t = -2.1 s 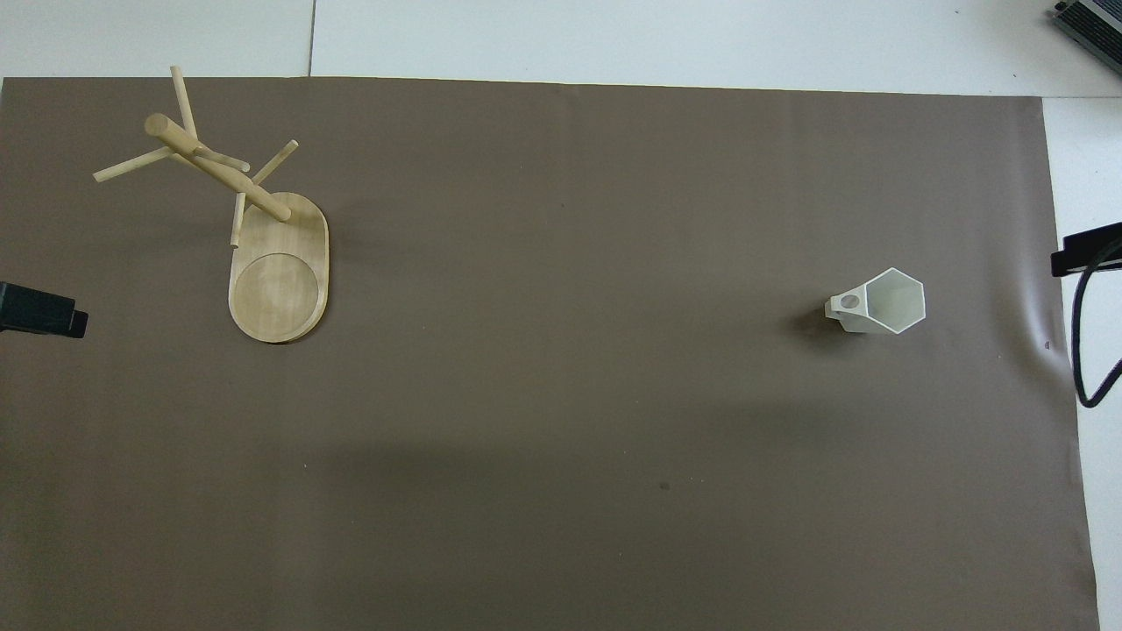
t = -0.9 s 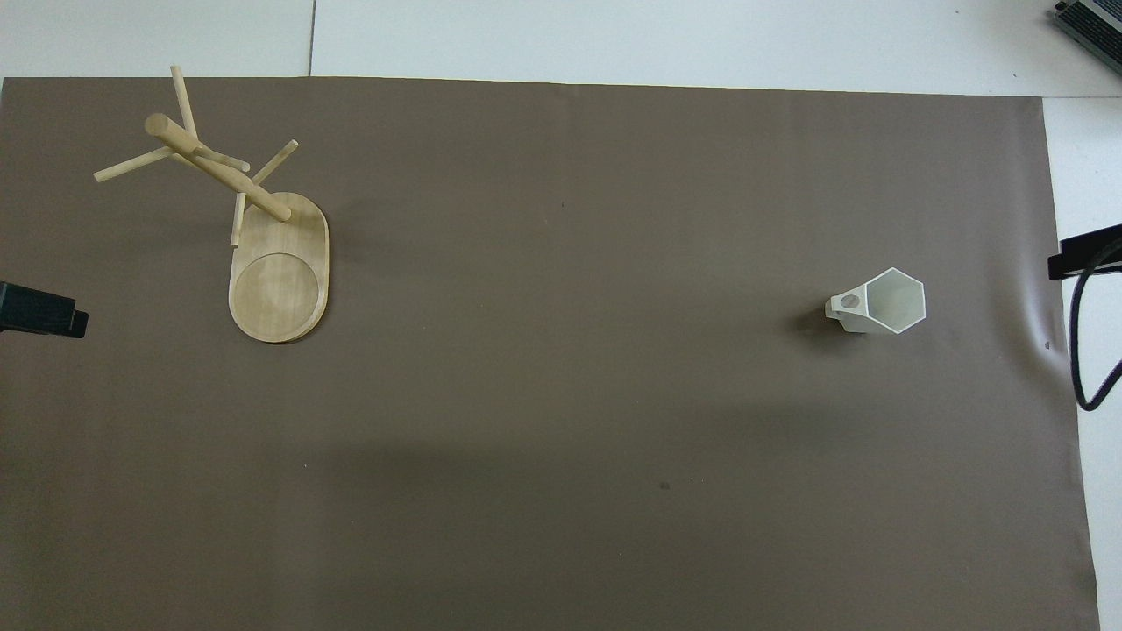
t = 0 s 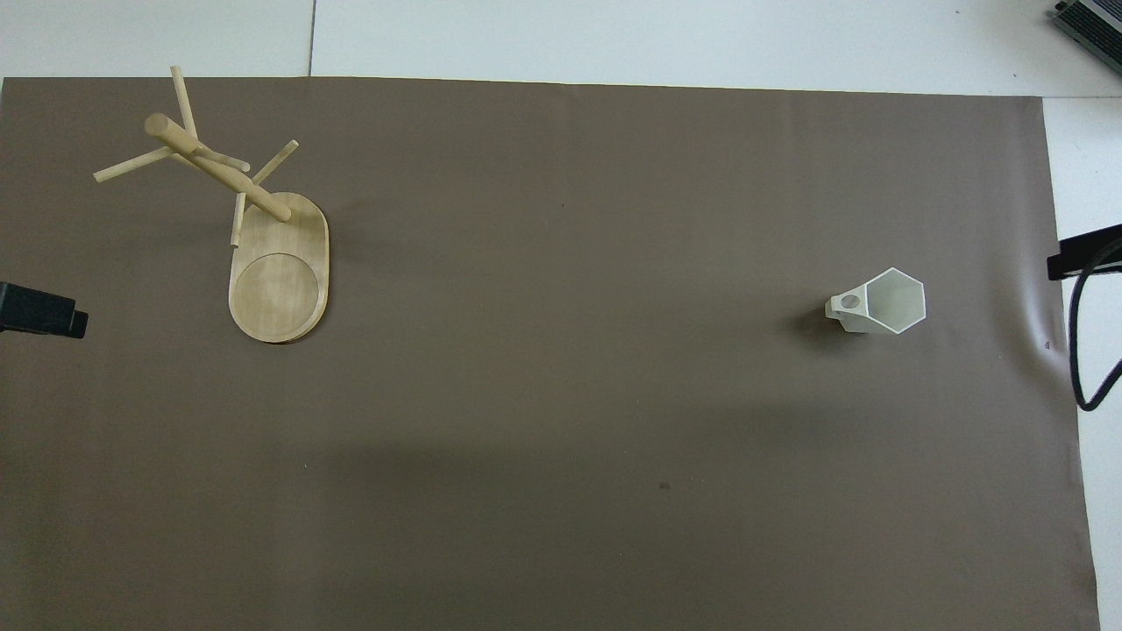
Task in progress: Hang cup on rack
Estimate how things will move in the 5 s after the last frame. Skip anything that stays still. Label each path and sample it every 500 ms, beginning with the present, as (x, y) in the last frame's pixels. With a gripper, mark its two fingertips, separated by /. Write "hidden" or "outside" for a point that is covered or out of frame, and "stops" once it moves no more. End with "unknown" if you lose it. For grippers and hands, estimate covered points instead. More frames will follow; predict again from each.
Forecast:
robot's right gripper: outside/(1057, 269) outside/(1057, 269) outside/(1057, 269) outside/(1052, 268) (1108, 276)/(1017, 275) (1019, 281)/(942, 280) (962, 281)/(895, 280) (955, 288)/(888, 287) (953, 295)/(889, 296) (948, 301)/(889, 301) (927, 307)/(896, 306)

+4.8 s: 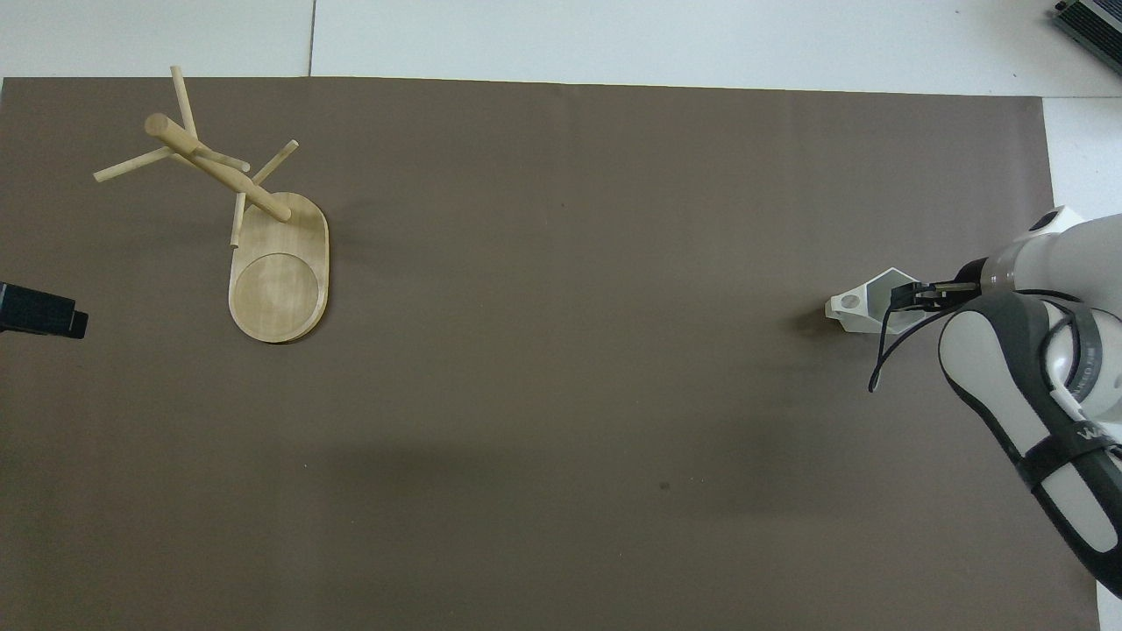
white hexagonal cup: (880, 303) (882, 301) (888, 295) (841, 250) (676, 234) (508, 260) (441, 266) (412, 268) (400, 272) stops
robot's left gripper: (55, 325)/outside (55, 325)/outside (55, 325)/outside (55, 325)/outside (65, 338)/outside (121, 366)/(27, 412) (152, 340)/(107, 435) (159, 287)/(150, 396) (237, 246)/(240, 354) (318, 232)/(328, 337) (330, 229)/(341, 334)
robot's right gripper: (939, 305)/(890, 304) (917, 306)/(904, 306) (919, 298)/(915, 298) (902, 243)/(899, 243) (709, 237)/(706, 236) (549, 278)/(545, 277) (494, 287)/(491, 286) (467, 286)/(464, 285) (455, 290)/(451, 289) stops

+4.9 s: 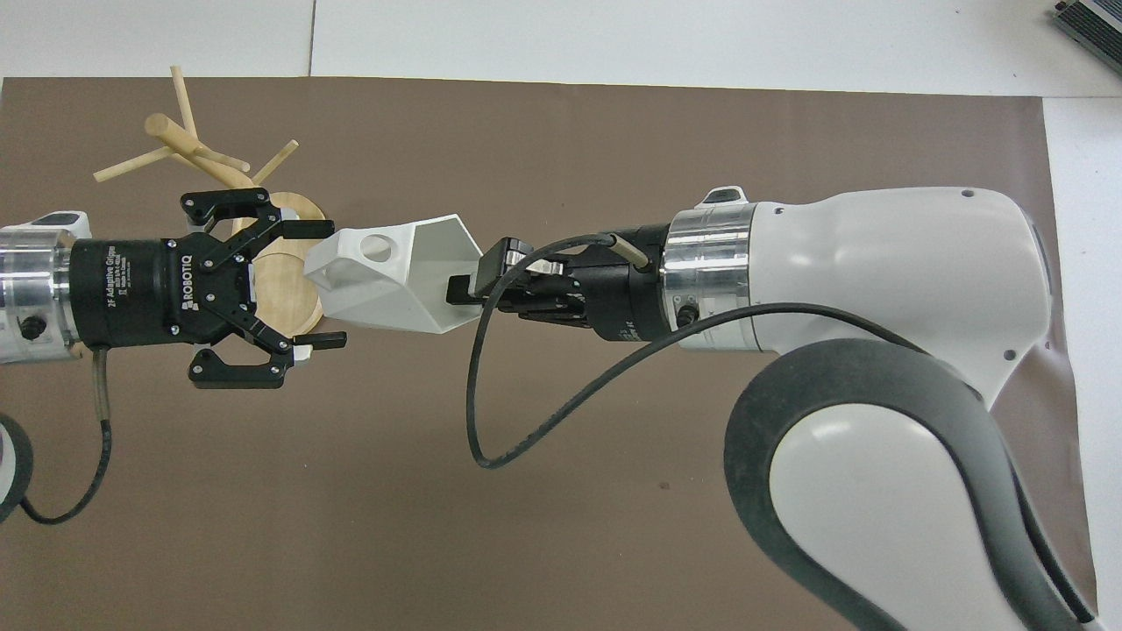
white hexagonal cup: (396, 275) (396, 275) (398, 273) (400, 266) (395, 259) (388, 258) (356, 260) (336, 243) (346, 233) (330, 216) (304, 198)
robot's left gripper: (321, 230)/(332, 334) (353, 230)/(366, 335) (359, 234)/(371, 326) (365, 242)/(375, 322) (359, 239)/(369, 317) (348, 237)/(358, 314) (332, 247)/(343, 319) (284, 250)/(304, 307) (316, 250)/(348, 294) (288, 234)/(326, 268) (265, 224)/(307, 250)
robot's right gripper: (452, 293)/(449, 291) (452, 293)/(449, 291) (456, 287)/(453, 285) (457, 284)/(454, 282) (469, 292)/(441, 277) (510, 292)/(446, 255) (685, 259)/(621, 233) (934, 261)/(853, 273) (1048, 271)/(963, 286) (1056, 284)/(969, 292) (1059, 283)/(971, 289)

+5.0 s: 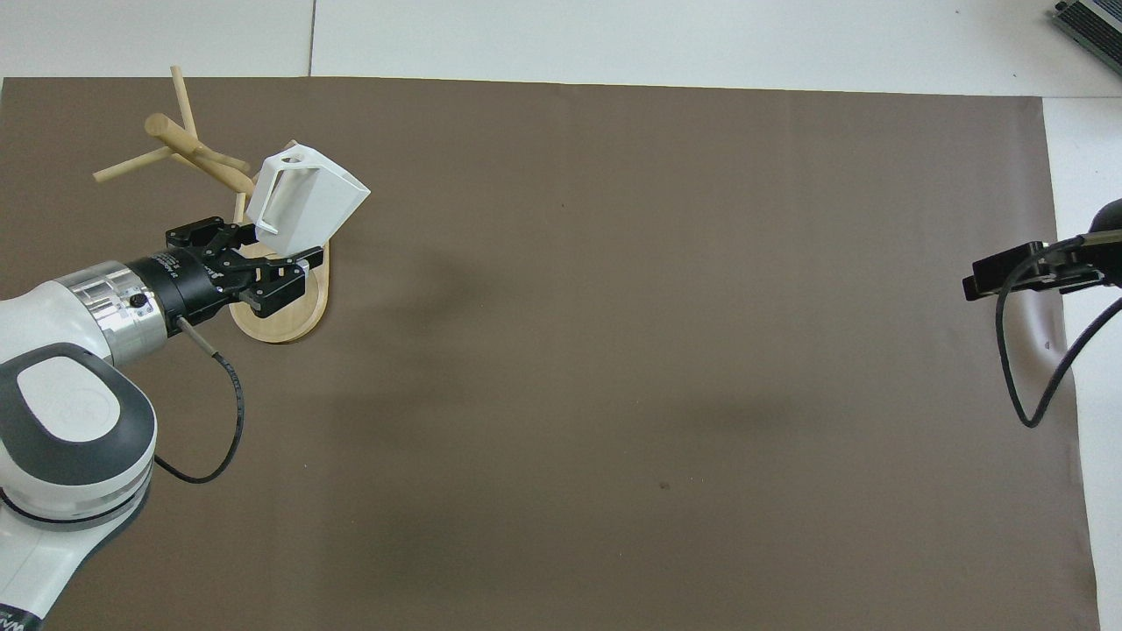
white hexagonal cup: (305, 198) (293, 193) (290, 190) (286, 187) (281, 186) (292, 188) (291, 186) (274, 183) (261, 182) (253, 186) (247, 188)
robot's left gripper: (267, 224)/(308, 251) (254, 220)/(298, 242) (255, 218)/(300, 237) (249, 217)/(294, 236) (242, 216)/(287, 233) (257, 218)/(302, 235) (259, 217)/(304, 235) (236, 214)/(281, 230) (229, 215)/(275, 229) (217, 218)/(263, 231) (206, 220)/(253, 231)
robot's right gripper: (1058, 284)/(970, 290) (1069, 277)/(979, 284) (1070, 277)/(980, 283) (1072, 276)/(981, 278) (1073, 279)/(980, 274) (1074, 279)/(981, 274) (1092, 279)/(995, 274) stops

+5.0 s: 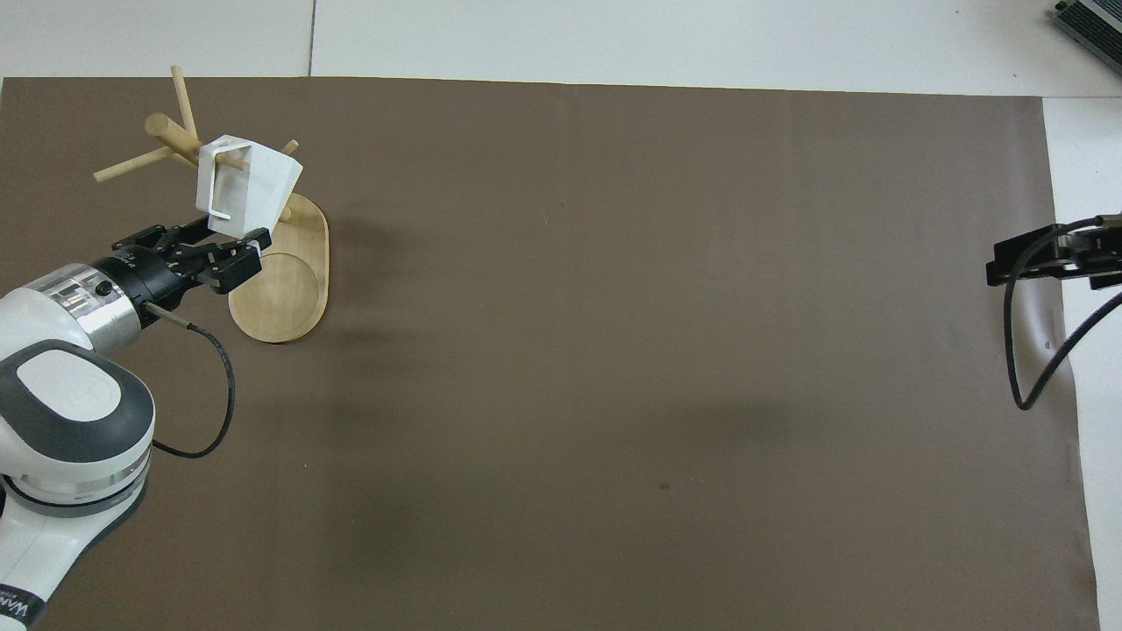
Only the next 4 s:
robot's left gripper: (203, 220)/(253, 231) (187, 221)/(249, 236) (145, 236)/(207, 271) (73, 221)/(133, 283) (73, 212)/(89, 305) (91, 243)/(29, 306) (128, 307)/(28, 317) (111, 322)/(10, 328) (64, 310)/outside

